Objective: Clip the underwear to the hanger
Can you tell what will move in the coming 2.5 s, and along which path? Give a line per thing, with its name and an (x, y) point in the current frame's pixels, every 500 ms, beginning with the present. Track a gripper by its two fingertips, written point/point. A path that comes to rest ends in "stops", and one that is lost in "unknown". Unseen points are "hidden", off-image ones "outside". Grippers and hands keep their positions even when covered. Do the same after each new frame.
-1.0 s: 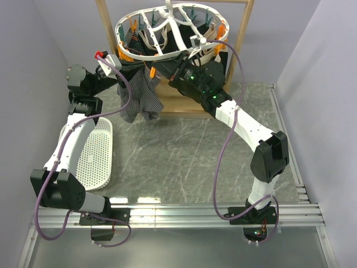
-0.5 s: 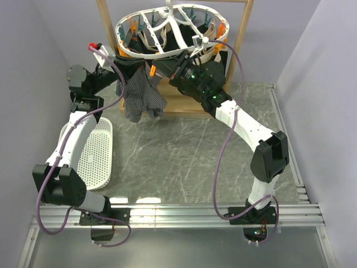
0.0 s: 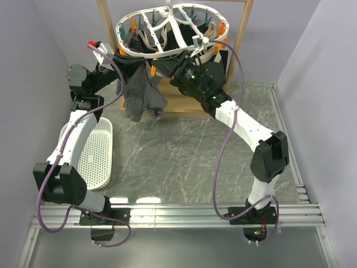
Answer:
gray striped underwear: (142, 91) (141, 87) (140, 86) (144, 83) (144, 76) (144, 76)
robot's left gripper: (144, 59)/(144, 59) (144, 58)/(144, 58) (144, 64)/(144, 65) (141, 73)/(148, 89) (123, 79)/(139, 95) (113, 118)/(131, 123)
robot's right gripper: (151, 62)/(154, 62) (148, 68)/(151, 67) (148, 72)/(155, 69) (155, 74)/(167, 70) (172, 88)/(185, 77) (209, 126)/(225, 115)

